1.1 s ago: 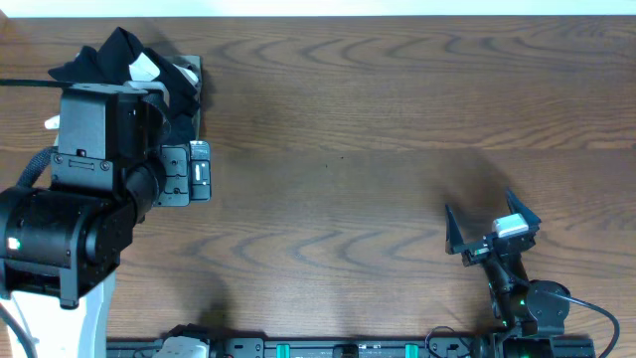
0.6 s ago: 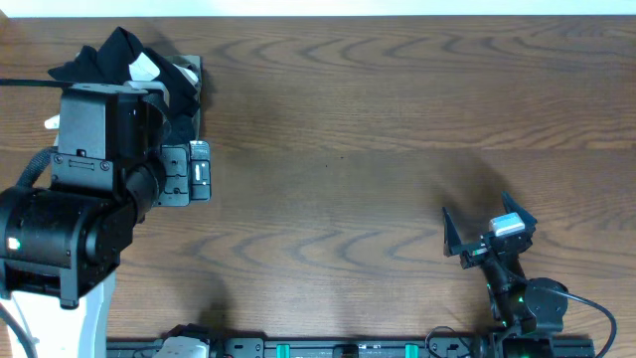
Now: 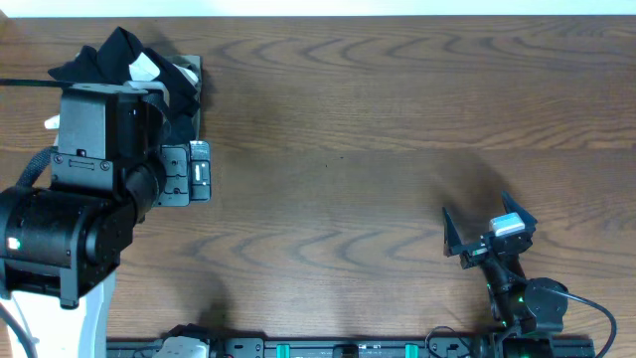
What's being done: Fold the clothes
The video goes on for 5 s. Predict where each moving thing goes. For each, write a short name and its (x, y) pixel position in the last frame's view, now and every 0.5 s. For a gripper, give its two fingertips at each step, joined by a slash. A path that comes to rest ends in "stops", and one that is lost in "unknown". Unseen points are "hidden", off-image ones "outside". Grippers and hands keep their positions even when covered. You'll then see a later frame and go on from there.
robot's left gripper: (128, 153)/(200, 154) (101, 110)/(174, 101) (103, 172)/(169, 158) (127, 202)/(187, 191) (150, 203)/(203, 192) (159, 207)/(210, 197) stops

